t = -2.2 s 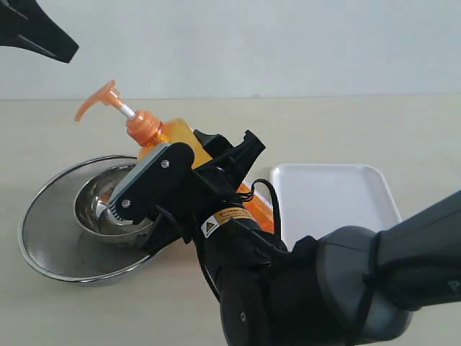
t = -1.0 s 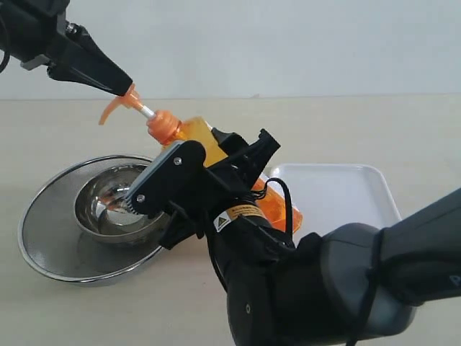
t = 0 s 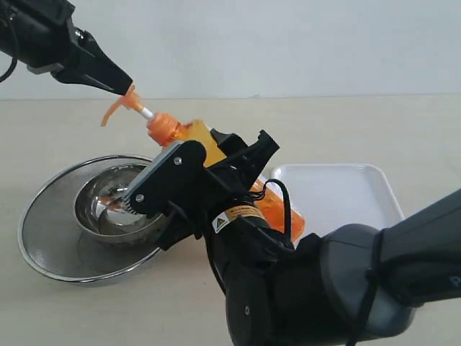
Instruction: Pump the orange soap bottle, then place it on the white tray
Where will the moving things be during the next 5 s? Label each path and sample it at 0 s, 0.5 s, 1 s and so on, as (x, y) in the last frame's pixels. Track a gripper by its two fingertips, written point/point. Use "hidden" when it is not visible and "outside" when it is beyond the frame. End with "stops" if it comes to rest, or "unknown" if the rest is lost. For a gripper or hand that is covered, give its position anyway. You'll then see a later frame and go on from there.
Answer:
orange soap pump bottle: (215, 167) (211, 158) (221, 151) (236, 139) (282, 108) (319, 129) (346, 148) (337, 157) (337, 155) (338, 158) (341, 164)
robot's left gripper: (134, 90)/(136, 91) outside outside outside outside outside outside outside stops
robot's right gripper: (175, 170)/(211, 135) (177, 157)/(219, 127) (185, 146)/(233, 127) (199, 123)/(252, 111) (243, 52)/(308, 45) (368, 82)/(433, 87) (316, 117)/(371, 112) (309, 129)/(362, 123) (309, 128)/(362, 123) (307, 128)/(368, 123) (308, 131)/(368, 126)

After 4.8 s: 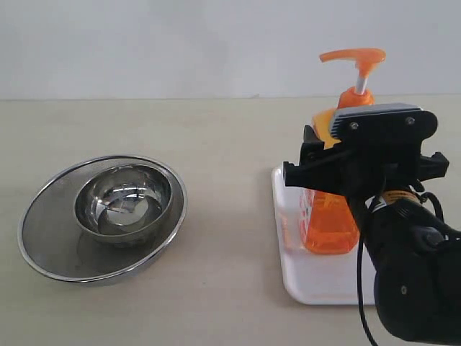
robot's right gripper: (309, 129)/(369, 124) (309, 131)/(369, 125) (304, 142)/(362, 139) (293, 149)/(370, 144) (301, 147)/(382, 140) (296, 164)/(378, 152) (340, 189)/(430, 170) (323, 219)/(400, 198) (395, 231)/(398, 230) (407, 228)/(407, 228) (407, 228)/(407, 228)

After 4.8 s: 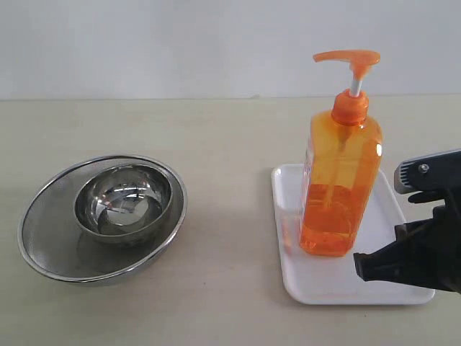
robot's right gripper: (407, 228)/(407, 228) (408, 228)/(408, 228) (413, 225)/(413, 225) (413, 225)/(413, 225) (414, 225)/(414, 225) (414, 225)/(414, 225) (414, 225)/(414, 225) (414, 224)/(414, 224) (386, 239)/(386, 239) (372, 195)/(372, 195) (354, 117)/(427, 91)

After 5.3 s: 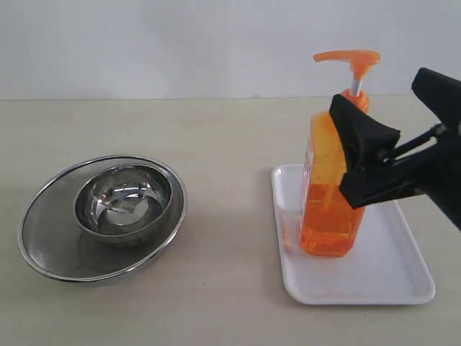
orange soap pump bottle: (341, 164) (340, 164) (339, 164) (339, 164) (340, 163) (341, 163) (357, 153) (370, 146) (362, 159) (363, 160) (367, 161)
robot's right gripper: (336, 96)/(413, 71) (318, 110)/(384, 93) (329, 117)/(361, 109) (315, 101)/(391, 89) (309, 109)/(371, 98) (328, 100)/(360, 96) (353, 78)/(387, 74) (359, 71)/(393, 67) (347, 94)/(379, 88) (321, 94)/(406, 80) (347, 104)/(438, 92)

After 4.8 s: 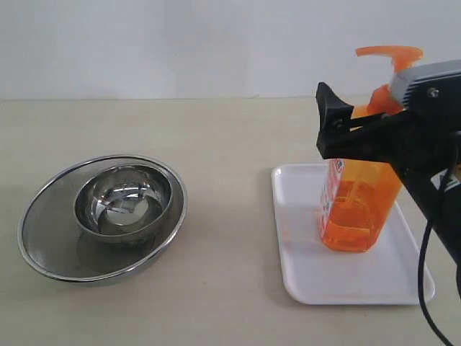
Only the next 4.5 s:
robot's right gripper: (321, 86)/(410, 71) (380, 133)/outside (393, 194)/(396, 195) (391, 202)/(393, 202) (454, 201)/(456, 201) outside outside stops

